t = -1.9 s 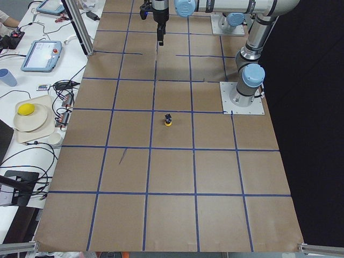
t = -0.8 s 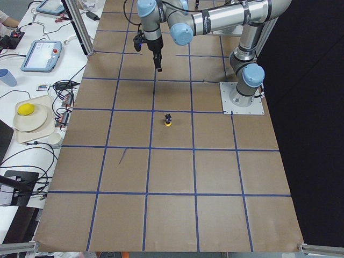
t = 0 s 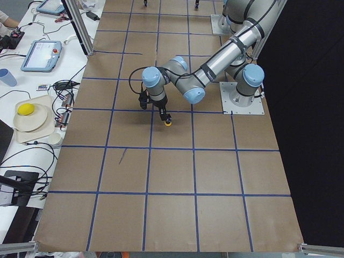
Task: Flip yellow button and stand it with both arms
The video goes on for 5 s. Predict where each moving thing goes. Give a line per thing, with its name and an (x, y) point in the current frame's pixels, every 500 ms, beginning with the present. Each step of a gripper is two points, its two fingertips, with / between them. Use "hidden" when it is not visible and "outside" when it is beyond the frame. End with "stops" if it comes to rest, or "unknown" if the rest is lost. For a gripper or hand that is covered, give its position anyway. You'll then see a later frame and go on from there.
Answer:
yellow and black push button: (168, 120) (168, 120) (168, 120) (166, 115) (163, 107) (161, 78) hidden hidden hidden hidden hidden
robot's left gripper: (166, 119)/(164, 106) (170, 126)/(168, 114) (169, 125)/(167, 114) (168, 122)/(167, 117) (163, 110)/(162, 104) (162, 81)/(162, 74) (163, 36)/(163, 29) (166, 8)/(166, 0) outside outside outside

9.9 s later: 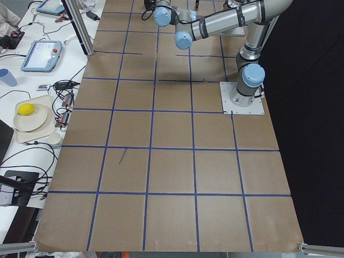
robot's left gripper: outside outside outside outside (160, 3)/outside (156, 17)/outside (152, 34)/(151, 19) (154, 43)/(152, 30) (158, 45)/(157, 34) (157, 39)/(156, 28) (158, 40)/(157, 29)

